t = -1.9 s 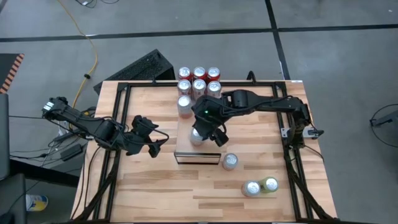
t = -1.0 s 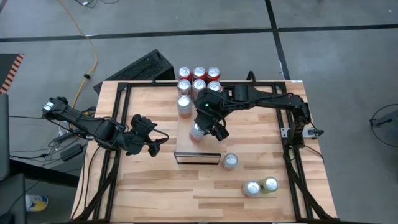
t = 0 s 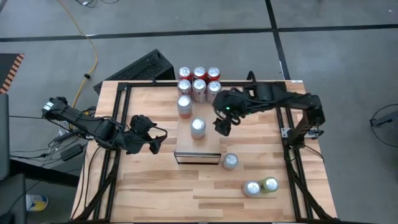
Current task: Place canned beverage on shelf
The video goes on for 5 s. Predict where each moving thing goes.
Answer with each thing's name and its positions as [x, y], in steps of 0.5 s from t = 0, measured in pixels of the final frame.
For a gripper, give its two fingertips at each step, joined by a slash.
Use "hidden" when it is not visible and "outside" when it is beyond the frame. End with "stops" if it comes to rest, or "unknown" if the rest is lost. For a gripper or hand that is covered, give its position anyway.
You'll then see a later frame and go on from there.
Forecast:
robot's right gripper: [214, 123]/[220, 108] [204, 123]/[216, 110] [195, 128]/[207, 114] [184, 126]/[198, 114] [189, 125]/[204, 117] [188, 131]/[202, 121] [191, 130]/[199, 125] [190, 134]/[203, 124] [188, 130]/[203, 121] [191, 130]/[199, 123] [194, 138]/[200, 128]

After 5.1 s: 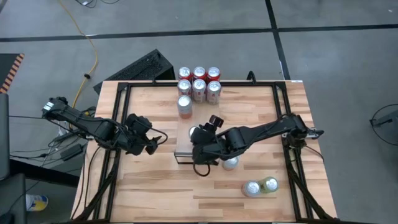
silver and orange can: [196, 134] [198, 135] [201, 129] [205, 123] [206, 120] [206, 118] [206, 118] [206, 118] [206, 117] [204, 116] [207, 114]
robot's right gripper: [195, 139]/[200, 129] [197, 138]/[200, 127] [200, 131]/[201, 120] [205, 126]/[204, 115] [206, 123]/[206, 108] [205, 117]/[207, 101] [212, 116]/[225, 106] [201, 122]/[214, 114] [199, 117]/[213, 109] [199, 115]/[211, 107] [198, 118]/[208, 110]

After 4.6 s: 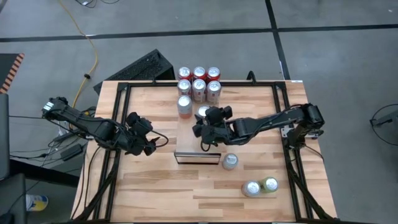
silver and orange can: [204, 116] [208, 114] [212, 112] [213, 113] [209, 110] stops
robot's left gripper: [152, 123]/[160, 136] [152, 123]/[160, 137] [157, 121]/[166, 135] [160, 119]/[169, 131] [159, 118]/[169, 129] stops
robot's right gripper: [197, 116]/[209, 109] [198, 121]/[207, 111] [205, 117]/[208, 105] [210, 116]/[211, 103] [205, 113]/[206, 101] [205, 113]/[206, 100] [205, 115]/[207, 100] [203, 109]/[205, 94] [242, 96]/[244, 88] [233, 110]/[233, 110] [219, 114]/[219, 114]

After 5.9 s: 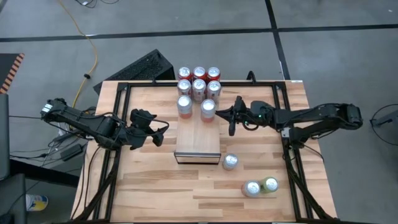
silver and orange can: [208, 110] [207, 110] [206, 110] [204, 109] [200, 108] stops
robot's right gripper: [216, 112]/[216, 112] [215, 107]/[215, 107] [215, 109]/[215, 109] [212, 109]/[212, 109] [207, 106]/[207, 106] [220, 109]/[220, 109] [235, 145]/[235, 137] [234, 157]/[235, 145] [228, 163]/[230, 149] [226, 164]/[229, 150] [229, 168]/[232, 153]

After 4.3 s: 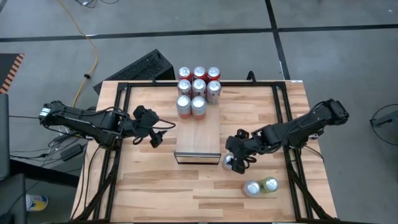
silver and orange can: [229, 162] [229, 162] [231, 161] [232, 161] [228, 115] [220, 118] [214, 127] [212, 133] [213, 131] stops
robot's right gripper: [227, 163]/[230, 148] [227, 167]/[230, 152] [229, 166]/[233, 154] [234, 161]/[237, 151] [235, 128]/[237, 117] [223, 125]/[220, 112] [218, 136]/[211, 125] [218, 138]/[209, 126] [216, 136]/[208, 123] [218, 137]/[211, 123] [221, 134]/[215, 118]

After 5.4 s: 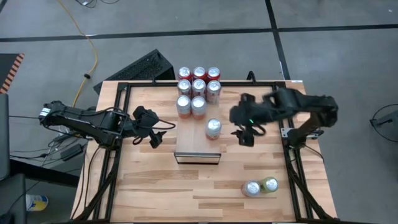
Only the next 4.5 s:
silver and orange can: [213, 129] [213, 129] [213, 129] [209, 128] [204, 128] [203, 128] [201, 127] [198, 124] [196, 123] [194, 122]
robot's right gripper: [231, 132]/[232, 115] [225, 140]/[230, 132] [225, 131]/[226, 131] [217, 122]/[217, 122] [211, 113]/[211, 113] [215, 130]/[215, 130] [210, 128]/[210, 128] [207, 120]/[207, 120] [204, 127]/[204, 127] [197, 128]/[197, 128]

